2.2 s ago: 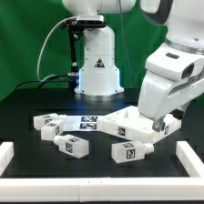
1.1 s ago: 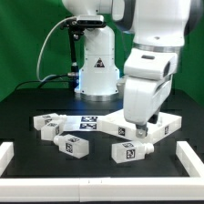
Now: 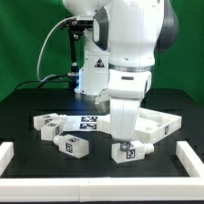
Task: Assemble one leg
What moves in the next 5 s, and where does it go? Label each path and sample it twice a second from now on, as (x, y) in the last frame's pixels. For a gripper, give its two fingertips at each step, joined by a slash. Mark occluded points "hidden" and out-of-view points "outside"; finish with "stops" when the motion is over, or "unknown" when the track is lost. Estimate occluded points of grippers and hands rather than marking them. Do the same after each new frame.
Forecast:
white table leg with tags: (131, 152) (131, 152) (130, 151) (93, 121) (65, 112) (42, 109) (34, 117) (26, 125) (21, 129) (20, 132) (20, 133)
gripper: (125, 150)/(128, 136) (124, 159)/(128, 144) (125, 155)/(127, 148) (81, 120)/(84, 115) (76, 117)/(79, 113) (38, 111)/(41, 107) (35, 113)/(39, 108) (17, 127)/(20, 121) (11, 136)/(15, 129) (10, 138)/(16, 127) (23, 113)/(36, 102)

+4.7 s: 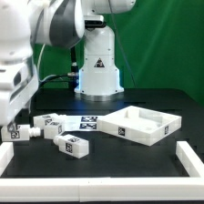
white square tabletop: (140, 125) (140, 125) (140, 125) (140, 125) (140, 125) (139, 125) (136, 125) (133, 118) (129, 109) (133, 109) (135, 109)
gripper: (11, 133)/(20, 120) (45, 103)/(59, 94) (82, 102)/(97, 95) (88, 107)/(103, 101) (110, 128)/(126, 120) (117, 136)/(131, 128) (122, 133)/(126, 131) (107, 114)/(109, 114) (103, 112)/(104, 112) (95, 104)/(97, 104) (97, 107)/(99, 107)

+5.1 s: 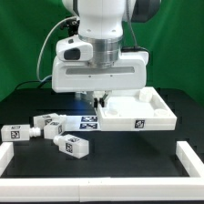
white square tabletop: (135, 109) (135, 127) (140, 128) (144, 150) (145, 157) (146, 160) (148, 164) (148, 164) stops
gripper: (97, 107)/(99, 107) (94, 123)/(97, 123) (101, 121)/(104, 121) (101, 144)/(103, 144) (100, 153)/(103, 153) (101, 158)/(104, 158) (101, 161)/(104, 161) (101, 161)/(104, 161) (101, 161)/(104, 162) (90, 144)/(113, 143) (80, 140)/(110, 132)

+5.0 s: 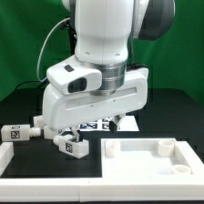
white table leg with tags: (72, 146) (72, 146) (72, 146) (72, 146) (69, 146) (68, 147) (68, 147) (68, 147) (68, 147) (72, 135) (105, 106)
gripper: (80, 140)/(110, 132) (67, 138)/(91, 127) (74, 139)/(97, 128) (68, 139)/(92, 129) (67, 142)/(90, 131) (56, 135)/(80, 124) (52, 139)/(78, 130) (53, 148)/(80, 141) (60, 149)/(82, 143) (67, 140)/(79, 137) (99, 107)/(112, 107)

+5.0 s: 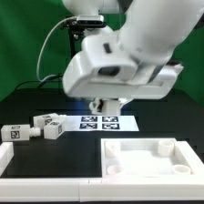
white table leg with tags: (105, 106) (108, 124) (137, 110) (157, 105) (166, 113) (166, 123) (175, 125) (172, 127) (171, 131) (183, 141) (191, 146)
gripper: (99, 107)/(112, 107) (99, 127)/(112, 127) (139, 98)/(154, 98) (141, 101)/(157, 101) (154, 108)/(170, 108) (158, 116)/(173, 116) (166, 118)/(183, 117) (163, 119)/(179, 118) (162, 126)/(178, 125) (174, 135)/(190, 133) (182, 140)/(198, 138)

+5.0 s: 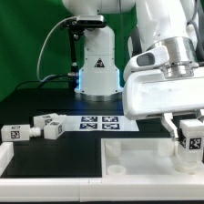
white table leg with tags: (191, 146) (188, 145) (185, 145) (184, 147) (184, 150) stops
gripper: (182, 140)/(198, 138) (179, 137)/(195, 135) (176, 138)/(191, 137) (175, 145)/(191, 143) (175, 145)/(190, 143) (164, 144)/(198, 140) (164, 142)/(200, 135) (166, 150)/(202, 143) (175, 147)/(192, 146) (177, 145)/(192, 149) (183, 145)/(194, 150)

